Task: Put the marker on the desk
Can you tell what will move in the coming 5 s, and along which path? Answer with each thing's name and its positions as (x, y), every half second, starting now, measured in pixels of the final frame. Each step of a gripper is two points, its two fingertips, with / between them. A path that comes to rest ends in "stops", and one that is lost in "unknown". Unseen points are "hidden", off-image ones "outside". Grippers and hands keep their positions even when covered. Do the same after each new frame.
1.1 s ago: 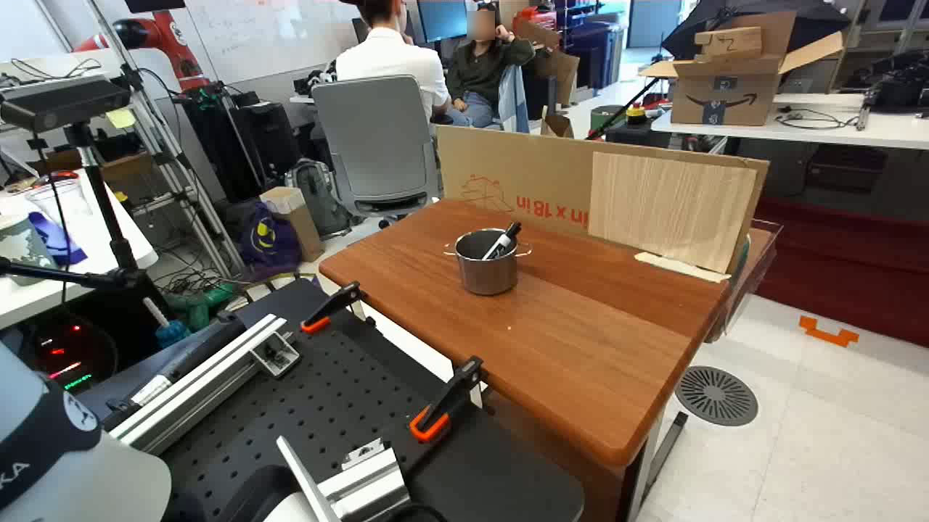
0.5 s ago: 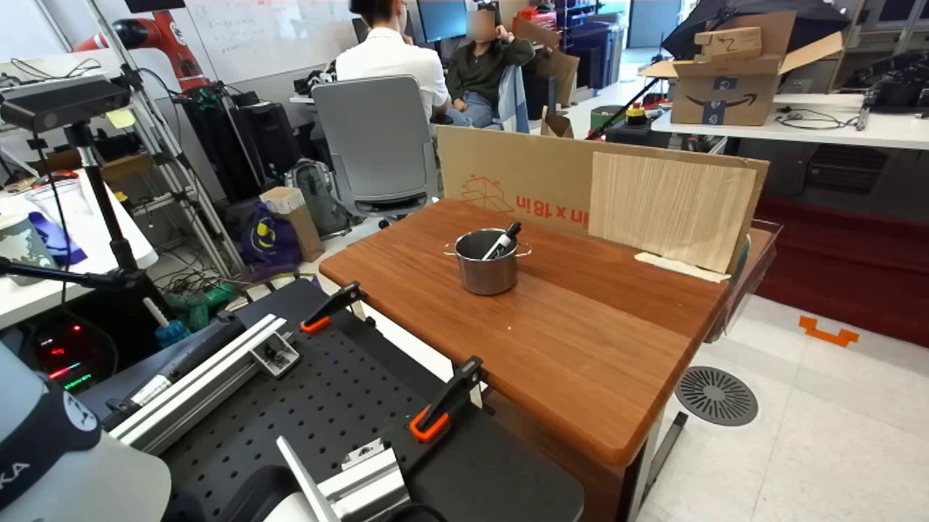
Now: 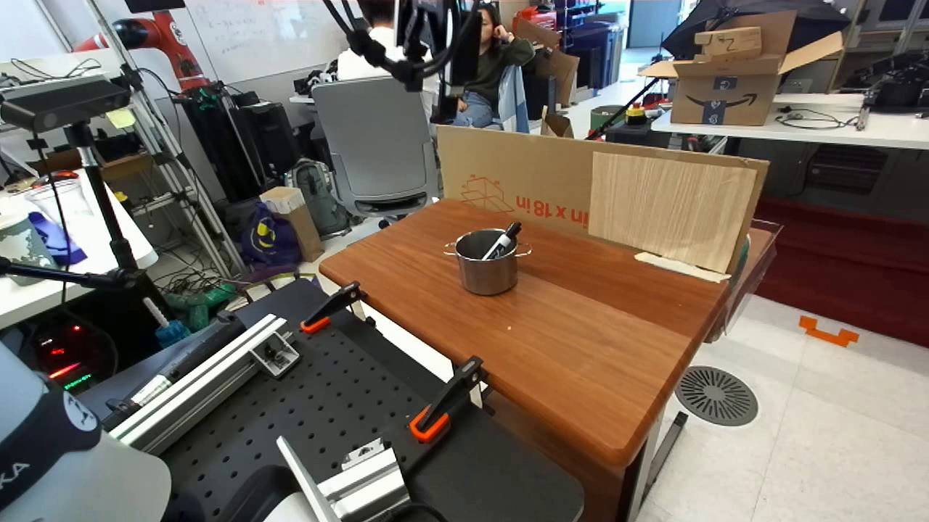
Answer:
black and white marker: (496, 249) (496, 249) (496, 249) (496, 249) (496, 249) (496, 247) (500, 240) (506, 212) (495, 170) (451, 172) (444, 195)
gripper: (447, 118)/(416, 94) (488, 169)/(463, 143) (513, 206)/(490, 179) (522, 236)/(501, 210) (526, 243)/(512, 227) (524, 237)/(520, 232) (528, 231)/(524, 226) (544, 199)/(539, 195) (533, 133)/(528, 129) (473, 154)/(468, 150) (459, 185)/(455, 182)

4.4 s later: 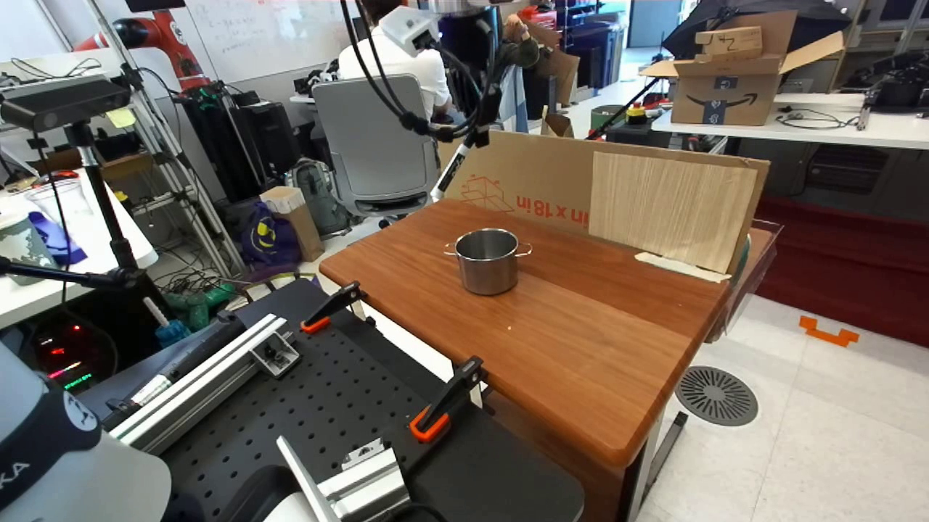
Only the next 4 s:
black and white marker: (453, 167) (446, 191) (438, 215) (444, 224) (449, 233) stops
gripper: (484, 145)/(479, 141) (457, 182)/(453, 178) (463, 201)/(459, 197) (471, 214)/(468, 211) (481, 230)/(477, 227) (488, 232)/(479, 224) (493, 229)/(475, 215) (492, 202)/(473, 189) (480, 183)/(458, 170)

